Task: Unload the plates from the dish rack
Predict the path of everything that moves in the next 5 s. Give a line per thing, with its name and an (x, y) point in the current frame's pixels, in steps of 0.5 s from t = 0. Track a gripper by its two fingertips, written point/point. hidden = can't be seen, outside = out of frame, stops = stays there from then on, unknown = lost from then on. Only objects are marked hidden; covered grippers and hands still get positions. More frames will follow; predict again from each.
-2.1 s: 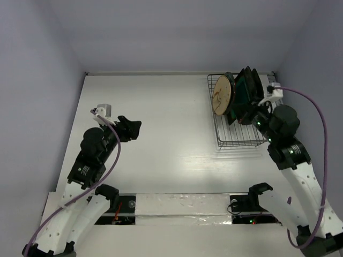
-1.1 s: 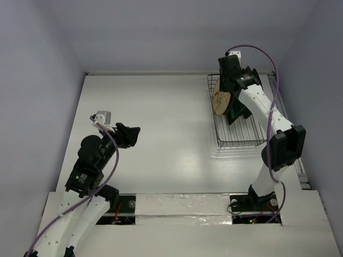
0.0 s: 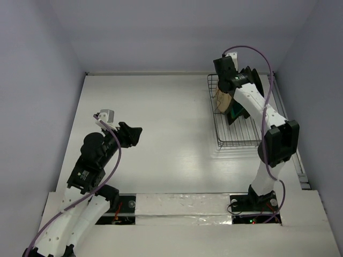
beige round plate with bird pattern: (223, 94) (198, 90) (129, 110) (124, 116) (128, 120) stops
blue round plate: (226, 93) (226, 93) (226, 93) (226, 93) (226, 93) (226, 93) (226, 93) (226, 93) (227, 93) (228, 89) (212, 79)
left gripper: (142, 128)/(123, 123) (139, 128)/(119, 123) (132, 127)/(113, 124) (131, 127)/(112, 124) (132, 127)/(112, 124) (127, 127)/(106, 126) (129, 127)/(109, 125) (129, 128)/(108, 126) stops
right gripper: (221, 91)/(225, 92) (202, 92)/(205, 93) (143, 108)/(145, 110) (136, 116)/(139, 118) (135, 120)/(145, 124) (167, 103)/(173, 109) (224, 99)/(234, 97) (226, 96)/(234, 96) (225, 92)/(233, 93) (229, 89)/(232, 90) (221, 84)/(224, 86)

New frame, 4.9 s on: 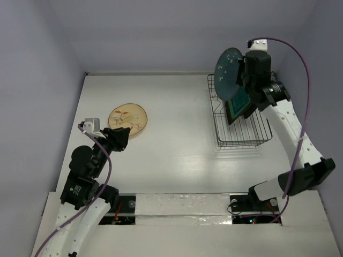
blue round plate: (229, 74) (148, 100) (132, 112) (127, 116) (129, 118) (130, 119) (128, 119) (125, 120) stops
left gripper: (130, 128)/(108, 128) (124, 128)/(114, 128) stops
right gripper: (237, 80)/(239, 82) (161, 96)/(164, 99) (145, 110)/(147, 112) (138, 114)/(140, 116) (143, 112)/(150, 114) (150, 112)/(155, 114) (150, 115)/(153, 117) (157, 113)/(159, 115) (190, 107)/(194, 109) (233, 95)/(241, 99) (241, 94)/(249, 97)

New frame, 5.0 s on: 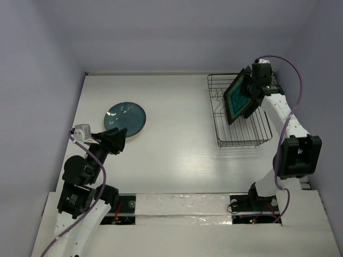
green square plate with brown rim: (238, 97) (239, 96) (227, 91) (192, 99) (163, 146) (159, 149) stops
black square floral plate: (247, 92) (244, 92) (242, 92) (242, 92) (242, 92) (242, 92) (242, 92) (242, 92) (242, 92) (242, 92) (240, 89)
wire dish rack: (239, 110) (234, 109) (231, 109) (231, 109) (231, 109) (231, 109) (231, 109) (231, 109) (231, 109) (231, 109) (228, 108)
right gripper: (241, 94)/(249, 97) (245, 94)/(249, 96) (237, 91)/(240, 93) (206, 99)/(211, 103) (175, 139)/(178, 142) (171, 143)/(174, 146) (176, 144)/(180, 148) (212, 101)/(213, 110) (231, 92)/(237, 96) (238, 90)/(245, 91) (238, 89)/(242, 90)

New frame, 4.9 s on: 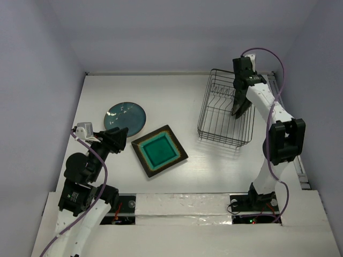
black square floral plate: (240, 92) (238, 81) (186, 111) (159, 134) (156, 143) (158, 148) stops
black square floral plate: (247, 95) (247, 95) (247, 95) (247, 95) (247, 95) (247, 95) (247, 95) (247, 95) (247, 95) (246, 95) (242, 86)
right gripper: (238, 89)/(242, 90) (239, 85)/(242, 87) (199, 111)/(202, 114) (175, 129)/(179, 132) (172, 138)/(175, 140) (171, 144)/(179, 149) (173, 138)/(180, 145) (211, 116)/(217, 120) (248, 93)/(256, 95) (247, 91)/(250, 93) (248, 86)/(251, 88)

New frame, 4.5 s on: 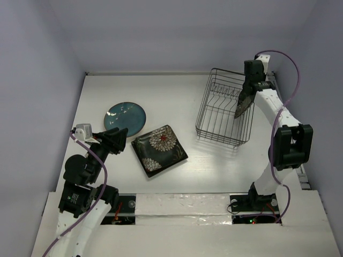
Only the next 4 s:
black square floral plate: (246, 95) (242, 86) (238, 77) (198, 105) (160, 134) (156, 141) (157, 147) stops
wire dish rack: (227, 107) (226, 110) (225, 114) stops
right gripper: (247, 91)/(250, 93) (248, 86)/(251, 88) (249, 82)/(252, 84) (213, 100)/(216, 103) (175, 123)/(179, 126) (170, 131)/(173, 134) (169, 139)/(176, 145) (164, 143)/(175, 149) (213, 114)/(220, 133)

